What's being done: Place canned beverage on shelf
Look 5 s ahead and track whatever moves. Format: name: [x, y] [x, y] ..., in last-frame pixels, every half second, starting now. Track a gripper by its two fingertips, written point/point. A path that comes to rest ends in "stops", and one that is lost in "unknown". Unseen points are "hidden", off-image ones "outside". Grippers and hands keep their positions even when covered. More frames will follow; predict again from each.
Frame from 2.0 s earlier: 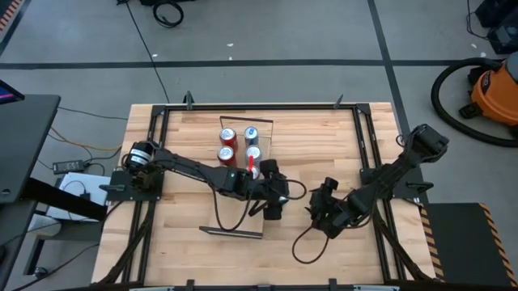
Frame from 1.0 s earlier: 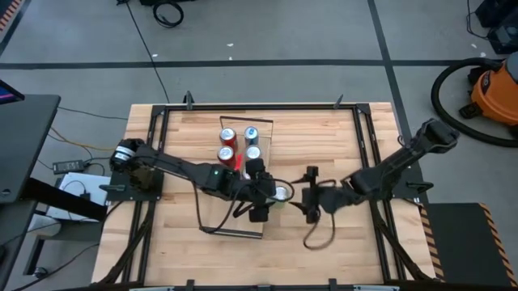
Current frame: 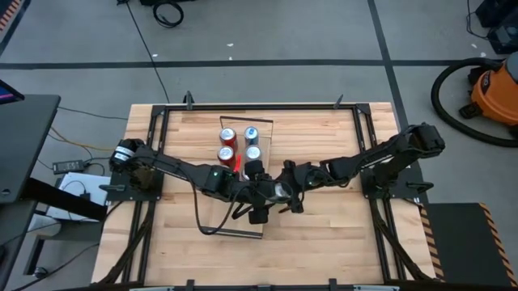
robot's left gripper: [273, 180]/[275, 203] [272, 180]/[275, 203] [277, 182]/[280, 205] [287, 175]/[290, 196] [288, 166]/[290, 187] [286, 179]/[286, 200] [283, 187]/[279, 208] [285, 187]/[278, 207] [287, 186]/[281, 207] [285, 187]/[279, 208] [284, 189]/[278, 210]
robot's right gripper: [275, 200]/[273, 183] [273, 191]/[278, 175] [289, 190]/[292, 172] [301, 196]/[304, 180] [296, 179]/[300, 164] [289, 181]/[290, 166] [288, 195]/[286, 180] stops

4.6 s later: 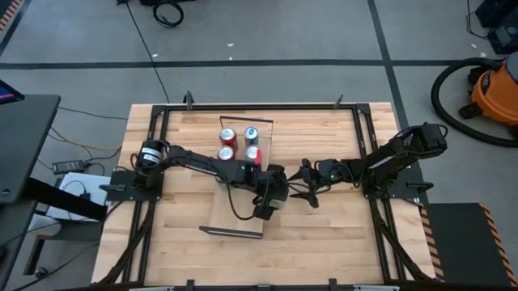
light green can: [278, 199] [279, 200] [281, 200] [272, 203] hidden hidden hidden [233, 207] stops
robot's left gripper: [284, 187]/[278, 209] [284, 190]/[278, 209] [286, 192]/[281, 209] [276, 190]/[274, 209] [254, 198]/[252, 217] [240, 194]/[242, 213] [236, 193]/[238, 212] stops

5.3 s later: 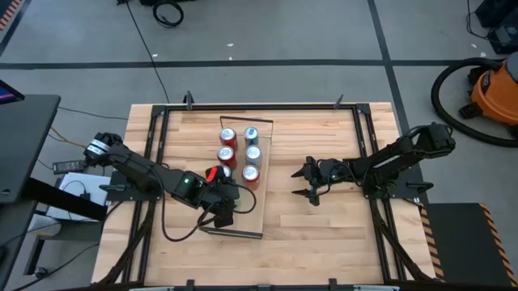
light green can: [231, 205] [238, 207] [247, 208] [251, 204] [253, 200] [253, 205] stops
robot's left gripper: [233, 186]/[236, 205] [239, 189]/[242, 209] [247, 194]/[250, 213] [251, 193]/[253, 213] [254, 190]/[258, 210] [256, 195]/[259, 214] [256, 194]/[259, 214] [255, 192]/[258, 215] [255, 183]/[259, 208] [238, 164]/[244, 189] [220, 154]/[226, 176]
robot's right gripper: [292, 192]/[291, 177] [292, 193]/[291, 177] [292, 192]/[291, 177] [292, 192]/[291, 177] [291, 192]/[291, 177] [292, 192]/[291, 177] [292, 192]/[291, 177] [292, 193]/[291, 177] [292, 193]/[291, 178] [302, 183]/[300, 167] [314, 175]/[312, 159]

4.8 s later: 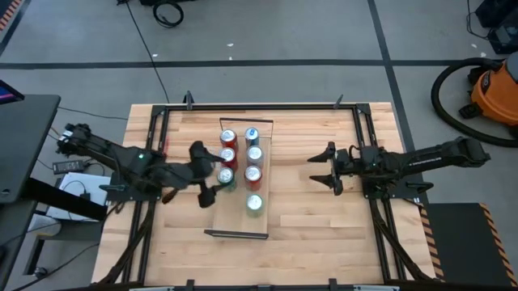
robot's left gripper: [227, 159]/[233, 183] [215, 151]/[222, 173] [208, 159]/[210, 181] [202, 165]/[202, 187] stops
robot's right gripper: [309, 177]/[307, 160] [322, 166]/[320, 150] [335, 159]/[332, 143] stops

